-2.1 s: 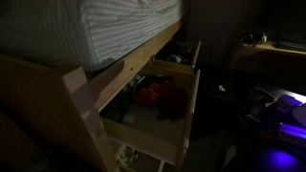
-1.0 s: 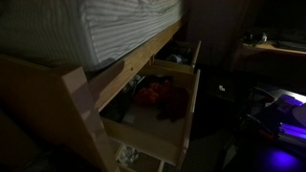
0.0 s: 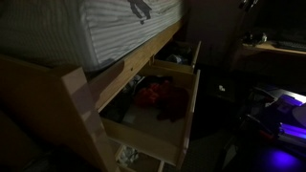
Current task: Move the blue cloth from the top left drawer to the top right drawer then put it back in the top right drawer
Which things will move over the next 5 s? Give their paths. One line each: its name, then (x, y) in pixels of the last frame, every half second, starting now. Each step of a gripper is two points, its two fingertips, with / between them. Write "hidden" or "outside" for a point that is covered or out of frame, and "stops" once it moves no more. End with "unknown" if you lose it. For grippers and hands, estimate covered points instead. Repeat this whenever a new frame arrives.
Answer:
gripper: (247, 11)/(242, 8) (233, 25)/(234, 22) (219, 40)/(218, 43) (208, 37)/(205, 43) (206, 38)/(201, 43) (194, 40)/(187, 45) (191, 38)/(185, 44) (185, 33)/(182, 39) (186, 39)/(184, 44) (187, 48)/(184, 53) (185, 52)/(183, 57)

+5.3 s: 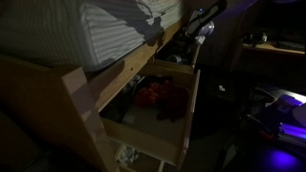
blue cloth: (176, 59) (176, 59) (176, 59) (176, 59) (176, 59) (177, 59) (178, 59) (180, 58) (187, 45) (183, 20) (174, 13)
gripper: (185, 52)/(182, 56) (182, 53)/(178, 58) (182, 56)/(178, 60) (181, 57)/(177, 62) (180, 57)/(176, 61) (179, 58)/(176, 61) (178, 59)/(177, 60) (185, 54)/(185, 54) (186, 27)/(186, 27) outside outside

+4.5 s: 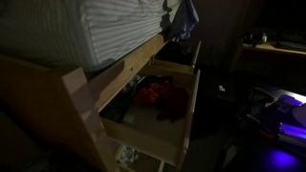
blue cloth: (184, 21) (175, 13) (180, 24) (187, 64) (177, 89) (169, 102) (159, 115) (160, 118) stops
gripper: outside outside outside (192, 33)/(192, 33) (174, 65)/(174, 66) (157, 71)/(158, 73) (156, 71)/(158, 75) (156, 71)/(158, 75) (158, 78)/(163, 85) (159, 81)/(166, 88) (162, 88)/(170, 96)

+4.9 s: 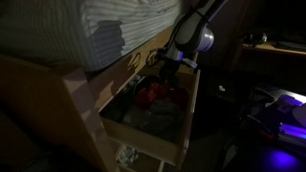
blue cloth: (160, 118) (160, 118) (160, 118) (160, 118) (161, 112) (163, 94) (165, 75) (173, 56) (187, 38) (196, 25) (193, 23)
gripper: (161, 85)/(168, 93) (165, 107)/(173, 116) (166, 107)/(174, 116) (171, 112)/(174, 116) (159, 95)/(159, 96) (152, 62)/(152, 62) (158, 17)/(159, 17) outside outside outside outside

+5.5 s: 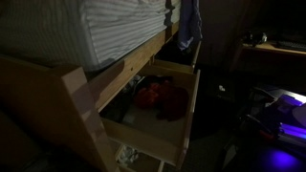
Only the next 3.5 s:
blue cloth: (190, 21) (175, 35) (173, 53) (174, 56) (175, 56) (173, 56) stops
gripper: outside outside (177, 44)/(177, 44) (177, 51)/(177, 51) (185, 44)/(185, 46) (191, 41)/(190, 41) (185, 44)/(184, 46) (184, 45)/(182, 50)

